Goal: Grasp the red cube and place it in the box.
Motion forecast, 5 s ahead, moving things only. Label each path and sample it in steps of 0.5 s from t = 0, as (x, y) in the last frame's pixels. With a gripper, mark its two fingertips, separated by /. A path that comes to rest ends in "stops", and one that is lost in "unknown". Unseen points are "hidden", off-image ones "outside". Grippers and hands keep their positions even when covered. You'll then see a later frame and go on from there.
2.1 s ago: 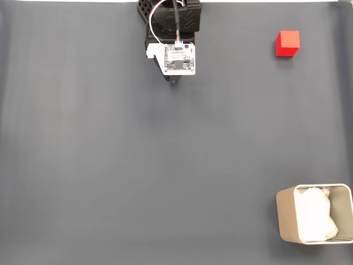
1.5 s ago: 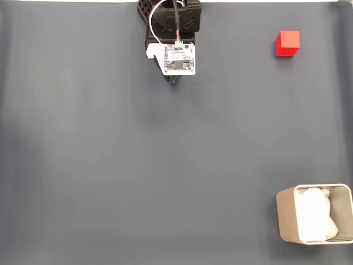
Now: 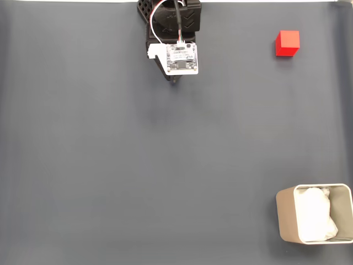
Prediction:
black gripper: (169, 81)/(175, 83) (170, 92)/(176, 93) (171, 102)/(178, 103) (172, 112)/(180, 112) (175, 119)/(183, 119) (198, 113)/(206, 113) (237, 93)/(244, 91) (267, 64)/(274, 60) (293, 34)/(297, 28) (297, 12)/(300, 2) (287, 13)/(291, 0)

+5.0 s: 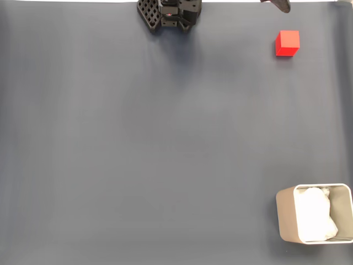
black gripper: (287, 13)/(291, 0) (285, 21)/(289, 0) (288, 31)/(290, 3) (290, 41)/(292, 7) (290, 47)/(291, 12) (289, 52)/(290, 17) (289, 55)/(291, 20) (288, 57)/(290, 22) (288, 58)/(290, 25) (288, 56)/(289, 30) (286, 54)/(289, 33)

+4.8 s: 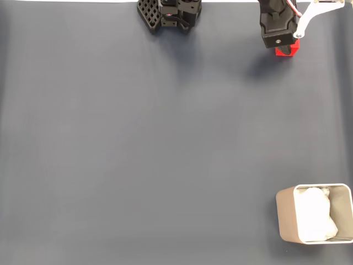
red cube: (287, 43) (287, 43) (285, 42) (302, 56) (324, 73) (338, 107) (344, 142) (344, 168) (341, 190) (334, 207) (333, 212)
black gripper: (287, 55)/(289, 33) (285, 54)/(288, 34) (282, 53)/(288, 33) (298, 67)/(305, 46) (317, 85)/(328, 64) (331, 118)/(345, 97) (335, 154)/(351, 133) (333, 179)/(351, 158) (328, 200)/(350, 180) (320, 217)/(344, 197) (318, 222)/(343, 202)

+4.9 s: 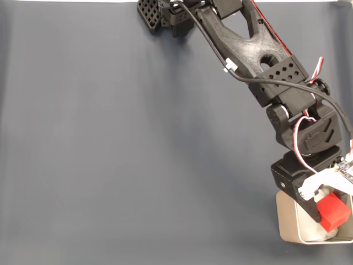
red cube: (333, 212) (333, 214) (334, 215) (331, 215) (318, 216) (308, 216) stops
black gripper: (318, 222)/(343, 202) (319, 223)/(343, 203) (319, 224)/(344, 204) (318, 225)/(344, 203) (316, 224)/(348, 198) (315, 223)/(351, 194) (314, 223)/(351, 194) (308, 224)/(342, 199) (278, 227)/(293, 221) (237, 186)/(247, 184) (194, 134)/(202, 133)

